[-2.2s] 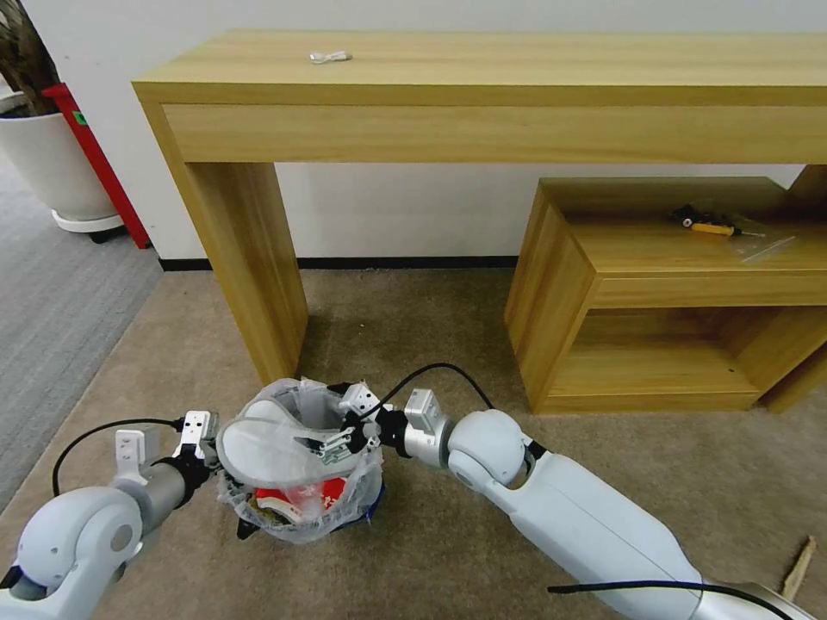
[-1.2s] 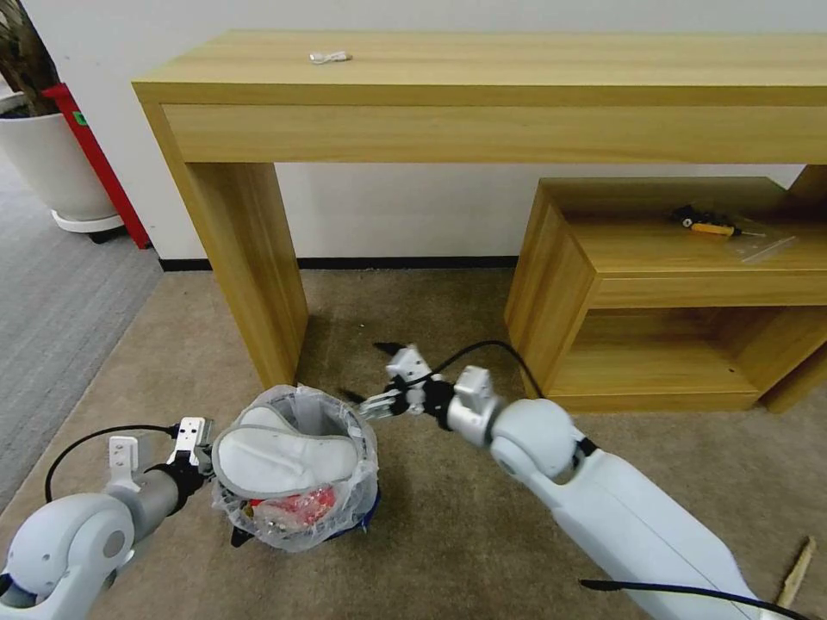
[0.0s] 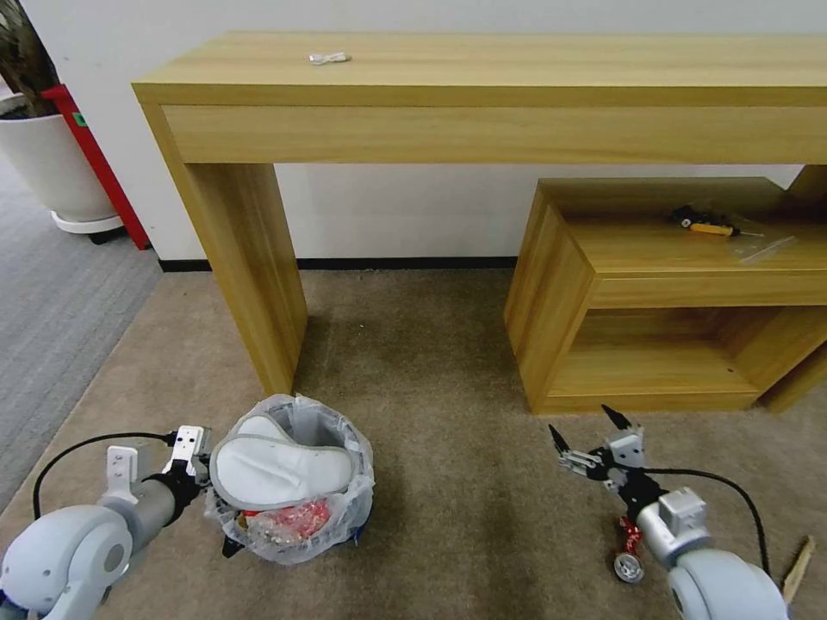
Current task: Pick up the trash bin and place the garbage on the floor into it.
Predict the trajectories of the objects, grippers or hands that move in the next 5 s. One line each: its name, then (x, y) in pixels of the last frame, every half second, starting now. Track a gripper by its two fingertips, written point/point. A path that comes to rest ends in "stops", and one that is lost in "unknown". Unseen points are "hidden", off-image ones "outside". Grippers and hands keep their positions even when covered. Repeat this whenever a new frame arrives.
trash bin with plastic liner: (291, 479) (297, 482) (301, 487) stops
white slipper: (282, 471) (287, 474) (290, 479) stops
crushed red can: (628, 549) (597, 527) (554, 501) (525, 488) (517, 484) stops
long red wrapper: hidden hidden (779, 576) (736, 541) (725, 532) stops
thin brown paper sleeve: (793, 580) (744, 539) (681, 493) (642, 468) (632, 461) stops
robot's right gripper: (607, 410)/(553, 430) (649, 431)/(592, 444) (648, 481)/(596, 482) (582, 480)/(538, 485) (547, 486)/(508, 491) (545, 494)/(511, 499) (540, 494)/(516, 497) (532, 488)/(515, 491) (541, 489)/(502, 496) (532, 494)/(504, 500) (525, 495)/(506, 499)

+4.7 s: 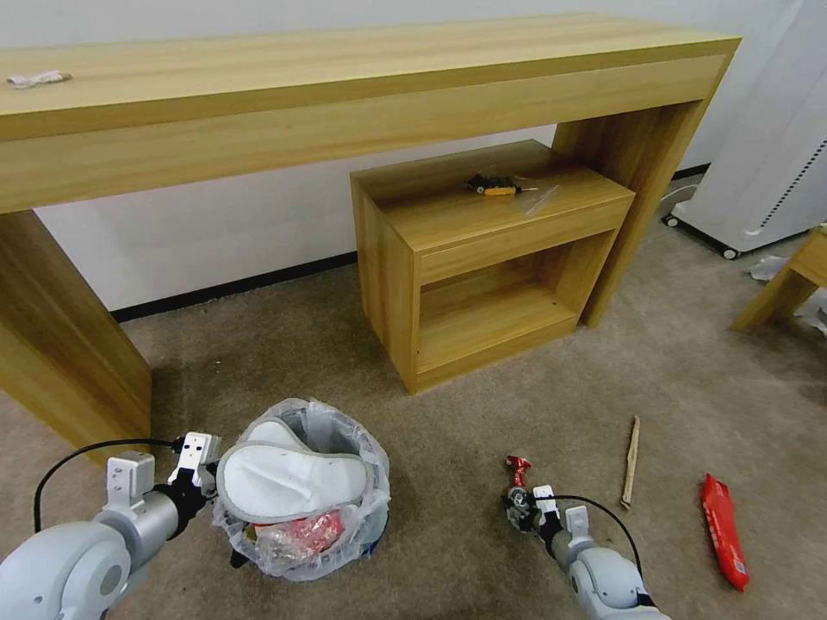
trash bin with plastic liner: (302, 490) (302, 492) (303, 491) (304, 490) (303, 490) (302, 491) (301, 494) (304, 498) (307, 506) (308, 516) (309, 518)
white slipper: (292, 482) (291, 483) (292, 482) (293, 481) (291, 477) (291, 474) (295, 475) (300, 478) (302, 485) (303, 494) (305, 496)
crushed red can: (518, 482) (521, 477) (463, 410) (407, 369) (364, 429) (338, 466) (337, 468) (340, 473) (343, 480) (345, 490) (348, 492)
long red wrapper: (725, 532) (725, 532) (725, 532) (725, 532) (725, 532) (725, 532) (725, 532) (710, 530) (641, 530) (609, 526) (586, 513)
thin brown paper sleeve: (632, 461) (632, 461) (632, 461) (632, 461) (632, 461) (632, 461) (632, 461) (619, 461) (558, 461) (529, 460) (507, 454)
robot's left gripper: (258, 453)/(259, 453) (258, 454)/(258, 454) (256, 455)/(256, 455) (259, 453)/(259, 453) (259, 455)/(259, 455) (258, 455)/(258, 455) (255, 461)/(255, 461) (259, 462)/(259, 462) (262, 470)/(262, 470) (263, 477)/(264, 477) (266, 478)/(266, 478)
robot's right gripper: (527, 495)/(504, 500) (528, 491)/(509, 495) (525, 403)/(505, 414) (391, 400)/(372, 424) (342, 462)/(325, 491) (352, 440)/(316, 498) (477, 362)/(429, 394) (584, 408)/(531, 429) (626, 438)/(570, 454) (645, 495)/(589, 501) (627, 529)/(578, 525)

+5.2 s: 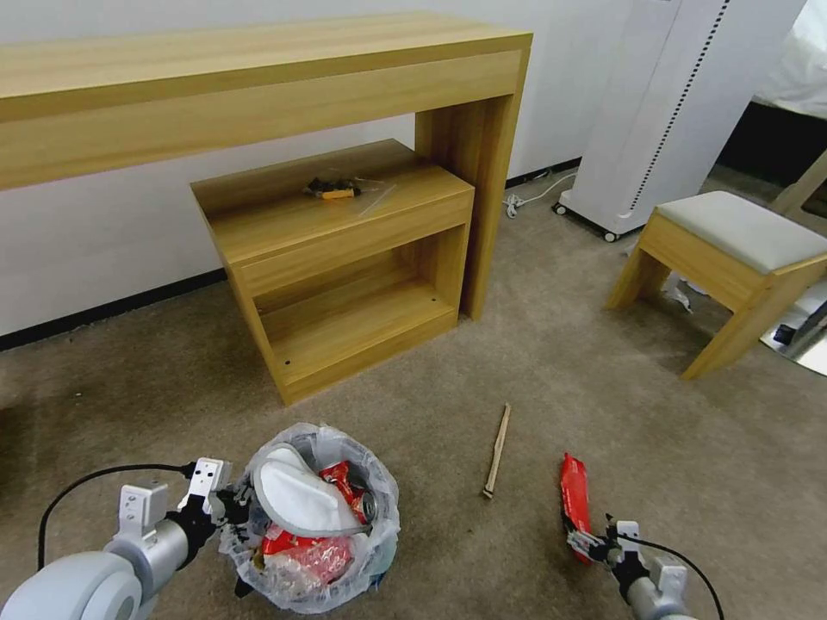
trash bin with plastic liner: (310, 518) (309, 518) (309, 518) (313, 514) (311, 507) stops
white slipper: (306, 496) (305, 496) (305, 495) (308, 492) (305, 485) stops
crushed red can: (349, 492) (348, 492) (348, 491) (350, 488) (348, 481) stops
long red wrapper: (576, 506) (575, 506) (561, 501) (575, 451) (428, 392) (311, 384) (285, 434) (318, 449) (319, 448) (321, 452) (323, 456)
robot's left gripper: (267, 478)/(267, 478) (265, 477)/(265, 477) (266, 476)/(266, 476) (269, 473)/(269, 473) (267, 466)/(267, 466) stops
robot's right gripper: (607, 517)/(562, 515) (581, 524)/(553, 523) (569, 523)/(565, 523) (588, 462)/(584, 463) (490, 356)/(487, 359) (337, 406)/(334, 411) (317, 454)/(311, 464) (336, 433)/(309, 479) (376, 402)/(335, 457) (497, 362)/(453, 384) (546, 424)/(505, 424)

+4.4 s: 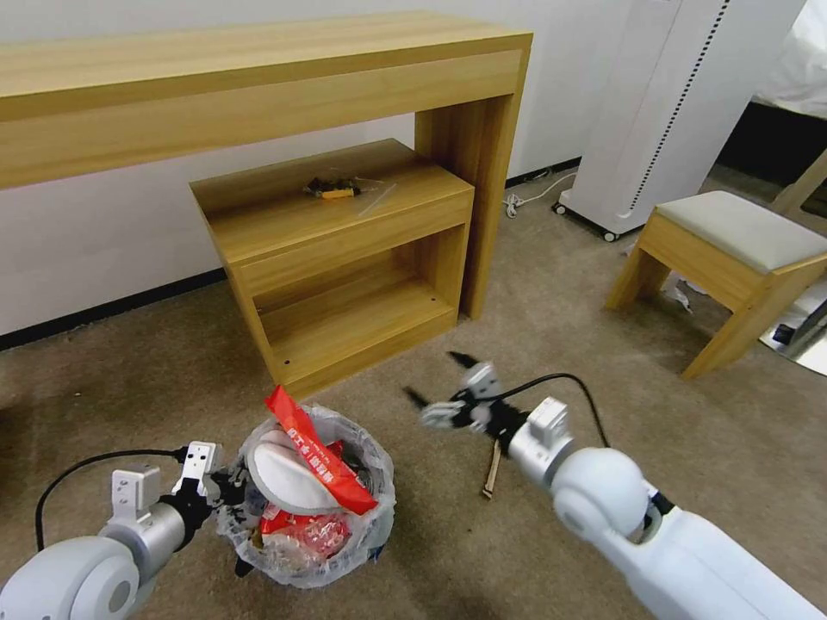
thin brown paper sleeve: (498, 451) (498, 451) (498, 451) (497, 450) (497, 450) (496, 448) (497, 443) (469, 354) (353, 344) (311, 408) (302, 441)
robot's right gripper: (474, 355)/(429, 383) (544, 410)/(503, 414) (515, 443)/(482, 437) (515, 454)/(495, 449) (505, 454)/(495, 451) (503, 451)/(491, 449) (497, 446)/(497, 446) (480, 352)/(479, 352) (345, 358)/(344, 359) (314, 431)/(314, 432) (312, 458)/(312, 458)

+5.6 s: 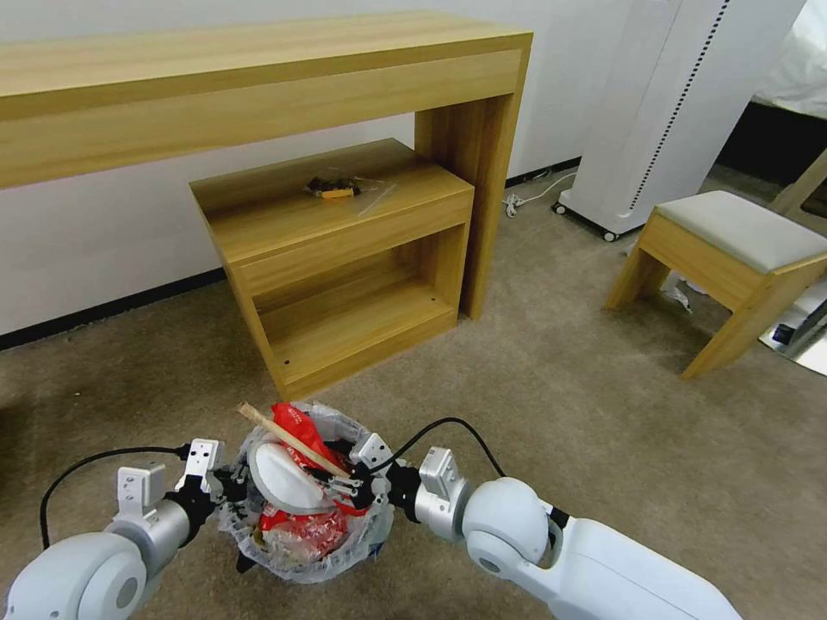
trash bin with plastic liner: (306, 493) (297, 495) (283, 491) (269, 487) (268, 488) (267, 489) (265, 490) (258, 490) stops
white slipper: (293, 478) (284, 479) (271, 477) (257, 475) (264, 468) (270, 460) (272, 453) (262, 451) (255, 457) stops
crushed red can: hidden (333, 468) (315, 465) (296, 462) hidden hidden hidden hidden hidden hidden hidden
long red wrapper: (317, 459) (308, 460) (288, 457) (269, 453) (270, 448) (272, 443) (272, 439) (264, 437) stops
thin brown paper sleeve: (301, 444) (295, 452) (275, 453) (256, 453) (259, 445) (263, 436) (265, 429) (256, 429) (249, 433) stops
robot's left gripper: (262, 457)/(262, 457) (251, 461)/(251, 461) (241, 466)/(241, 466) (212, 474)/(213, 474) (212, 475)/(216, 474) (199, 476)/(236, 469) (190, 476)/(245, 464) (175, 469)/(231, 456) (159, 465)/(215, 455) (114, 415)/(171, 415) (139, 428)/(209, 420)
robot's right gripper: (329, 444)/(308, 471) (384, 363)/(336, 407) (570, 358)/(514, 381) (619, 391)/(556, 406) (618, 395)/(555, 408) (615, 392)/(552, 405) (613, 391)/(551, 403) (609, 389)/(548, 402) (606, 387)/(544, 400) (619, 371)/(553, 381) (662, 404)/(580, 412)

